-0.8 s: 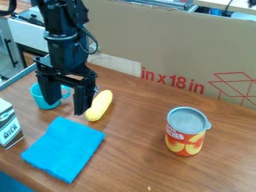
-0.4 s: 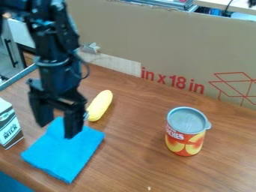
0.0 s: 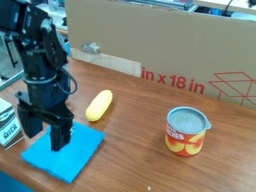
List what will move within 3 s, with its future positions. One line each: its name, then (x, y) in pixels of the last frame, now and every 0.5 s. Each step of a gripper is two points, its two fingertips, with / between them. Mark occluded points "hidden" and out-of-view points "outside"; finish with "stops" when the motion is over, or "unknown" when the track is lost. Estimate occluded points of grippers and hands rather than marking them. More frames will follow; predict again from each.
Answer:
blue cloth: (64, 149) (64, 149) (64, 149) (88, 156) (142, 175) (141, 184) (141, 189)
black gripper: (33, 135)/(56, 150) (38, 143)/(59, 156) (42, 150)/(62, 163) (66, 154)/(85, 169) (118, 170)/(137, 190) (109, 167)/(134, 190) (104, 166)/(132, 190)

